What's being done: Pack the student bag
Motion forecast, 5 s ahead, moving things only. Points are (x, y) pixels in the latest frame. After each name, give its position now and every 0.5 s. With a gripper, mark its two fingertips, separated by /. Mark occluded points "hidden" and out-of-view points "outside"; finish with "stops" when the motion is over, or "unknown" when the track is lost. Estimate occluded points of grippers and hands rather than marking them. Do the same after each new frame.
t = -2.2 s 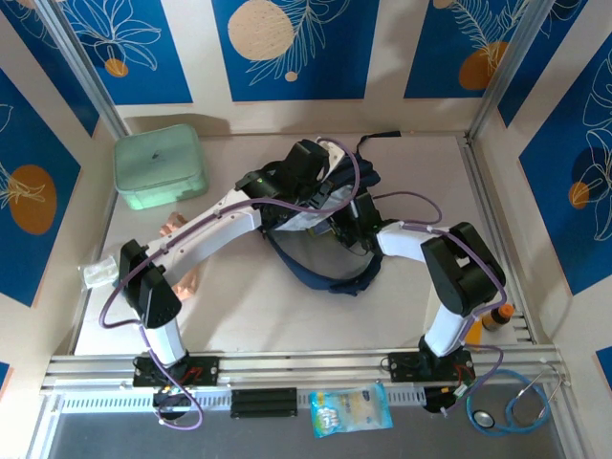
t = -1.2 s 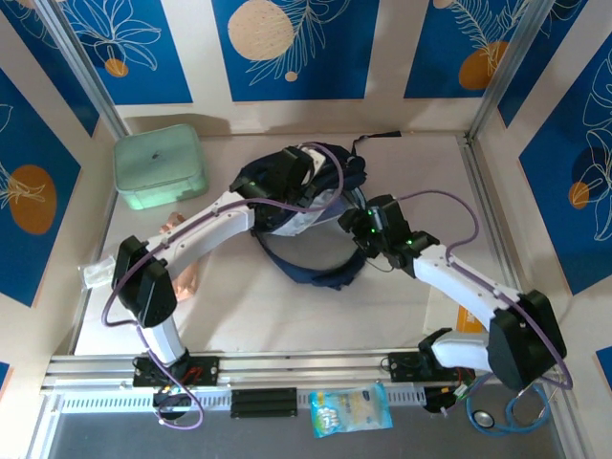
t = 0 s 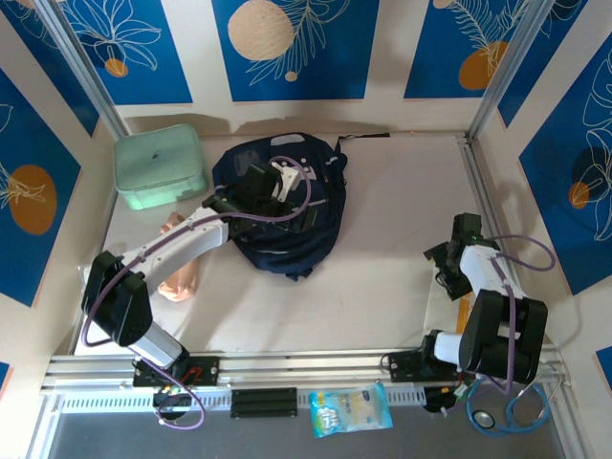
white and orange notebook: (453, 304) (431, 281) (408, 257) (403, 261) (397, 265) (391, 269) (389, 268) (385, 265) stops
robot's left gripper: (279, 202)/(309, 214) (283, 205)/(313, 215) (308, 213)/(334, 214) (347, 236)/(371, 235) (357, 249)/(381, 248) (362, 253)/(377, 253) (363, 257)/(374, 258) (359, 258)/(366, 259) (357, 258)/(370, 259) (362, 255)/(369, 255) (366, 251)/(376, 252)
robot's right gripper: (435, 264)/(452, 290) (415, 247)/(428, 272) (383, 224)/(396, 246) (414, 231)/(430, 254) (407, 245)/(424, 268) (403, 248)/(417, 269) (398, 250)/(411, 267) (394, 247)/(405, 263) (392, 243)/(402, 258) (391, 242)/(401, 257) (386, 242)/(395, 257)

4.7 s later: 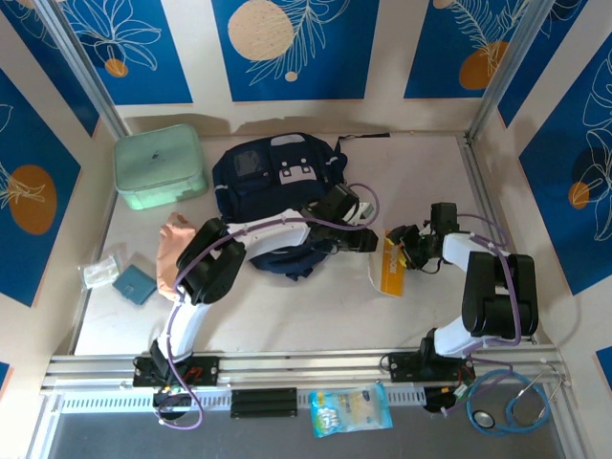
white and orange notebook: (385, 260) (385, 260) (384, 261) (382, 261) (379, 261) (379, 259) (377, 256) (366, 254) (351, 251) (335, 224) (325, 206)
robot's left gripper: (368, 249)/(376, 250) (366, 253)/(376, 254) (352, 254)/(363, 255) (352, 257)/(360, 258) (353, 259)/(361, 258) (354, 258)/(358, 257) (360, 250)/(363, 249) (345, 244)/(351, 244) (335, 249)/(337, 249) (325, 224)/(326, 224) (298, 181)/(298, 181)
robot's right gripper: (388, 242)/(398, 257) (386, 241)/(394, 256) (383, 243)/(392, 258) (381, 244)/(389, 259) (376, 243)/(384, 258) (376, 243)/(382, 255) (372, 242)/(378, 252) (349, 239)/(355, 249) (345, 241)/(350, 249) (357, 224)/(364, 238) (342, 209)/(351, 233)

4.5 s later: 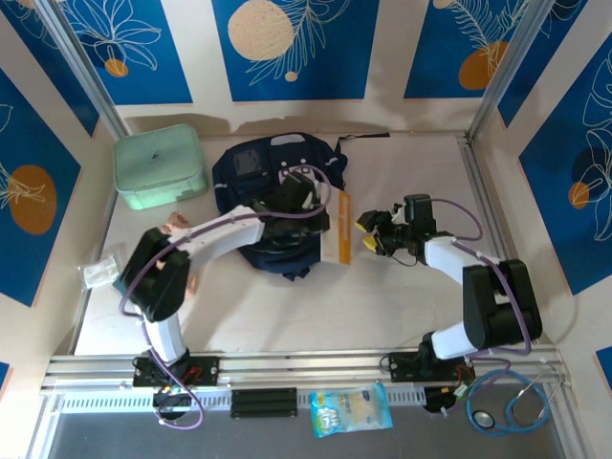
navy blue backpack: (280, 203) (280, 203) (280, 203) (280, 203) (280, 203) (280, 203) (280, 203) (280, 203) (279, 200) (284, 205) (291, 210)
white and orange notebook: (335, 224) (325, 206) (314, 189) (304, 171) (327, 179) (349, 186) (374, 201) (390, 210) (393, 209) (359, 218) (333, 209)
robot's left gripper: (326, 225)/(326, 225) (298, 182)/(298, 182) (300, 171)/(300, 171) (297, 178)/(297, 178) (289, 193)/(295, 180) (264, 206)/(294, 200) (281, 216)/(302, 231) (289, 219)/(300, 233) (298, 221)/(298, 222) (298, 185)/(298, 186) (310, 180)/(310, 181)
robot's right gripper: (356, 224)/(364, 239) (343, 210)/(351, 233) (336, 191)/(337, 216) (321, 181)/(321, 196) (330, 187)/(330, 188) (364, 192)/(364, 192) (402, 206)/(402, 207) (403, 216)/(403, 216) (405, 214)/(405, 215) (380, 226)/(380, 227) (344, 220)/(344, 220)

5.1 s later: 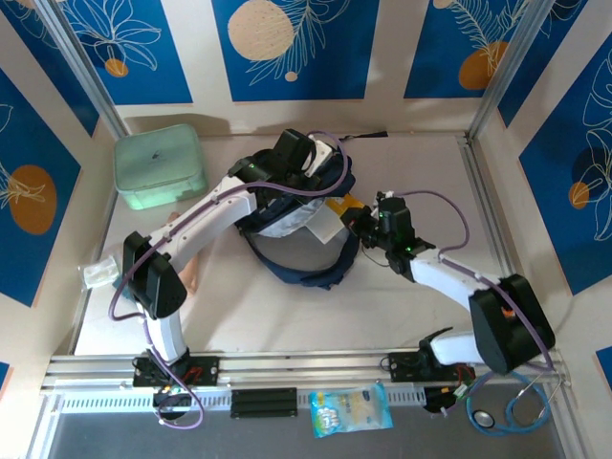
navy blue backpack: (293, 210) (293, 211) (293, 211) (294, 212) (296, 212) (297, 211) (297, 211) (297, 210) (301, 207) (321, 202) (331, 203)
robot's left gripper: (311, 180)/(311, 180) (312, 181)/(312, 181) (313, 181)/(313, 181) (312, 180)/(312, 180) (312, 178)/(325, 187) (241, 199)/(271, 202) (213, 225)/(230, 215) (229, 221)/(238, 215) (243, 217)/(243, 216) (286, 234)/(286, 234) (288, 234)/(288, 234)
robot's right gripper: (343, 215)/(343, 215) (328, 220)/(328, 220) (313, 199)/(315, 203) (320, 200)/(326, 219) (366, 209)/(374, 230) (367, 223)/(380, 242) (335, 239)/(351, 256) (319, 249)/(335, 266) (328, 238)/(342, 253) (379, 213)/(394, 228) (376, 212)/(397, 222)

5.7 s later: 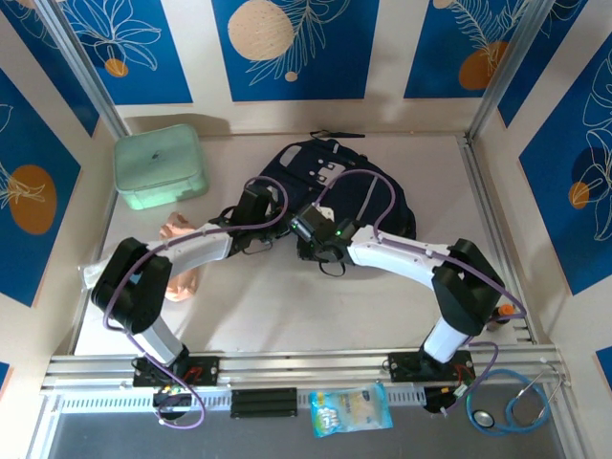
navy blue backpack: (335, 202) (335, 202) (335, 202) (335, 202) (334, 201) (332, 199) (329, 198) (317, 195) (305, 195) stops
robot's left gripper: (295, 225)/(295, 225) (298, 220)/(299, 220) (299, 219)/(299, 219) (298, 219)/(299, 219) (294, 221)/(294, 221) (291, 220)/(291, 220) (284, 217)/(284, 217) (257, 218)/(267, 210) (252, 238)/(264, 226) (271, 243)/(280, 232) (281, 234)/(282, 234)
robot's right gripper: (307, 246)/(317, 247) (310, 236)/(321, 238) (315, 235)/(321, 236) (318, 235)/(321, 235) (349, 252)/(354, 253) (347, 250)/(354, 250) (355, 255)/(358, 255) (339, 256)/(340, 256) (292, 250)/(293, 250) (288, 252)/(288, 252) (314, 250)/(315, 250)

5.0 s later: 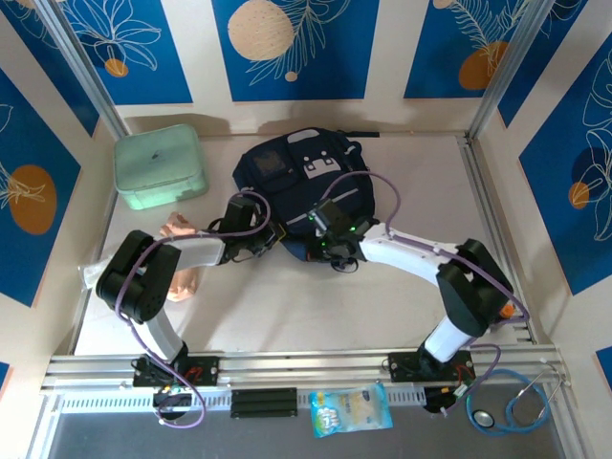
navy blue backpack: (306, 194) (303, 195) (300, 195) (296, 196) (296, 196) (296, 196) (297, 196) (293, 197) (289, 198) (285, 198) (283, 199)
robot's left gripper: (281, 234)/(282, 234) (281, 234)/(282, 233) (258, 233)/(272, 226) (267, 221)/(279, 226) (284, 231)/(291, 242) (286, 238)/(288, 244) (289, 240)/(289, 241) (290, 238)/(290, 240) (292, 232)/(296, 241) (296, 235)/(297, 235) (288, 233)/(289, 234)
robot's right gripper: (313, 250)/(314, 250) (355, 244)/(355, 244) (331, 237)/(331, 237) (308, 239)/(308, 239) (306, 239)/(306, 239) (309, 245)/(309, 245) (329, 245)/(329, 245) (355, 230)/(355, 230) (322, 234)/(322, 234) (315, 236)/(315, 236) (333, 220)/(333, 219)

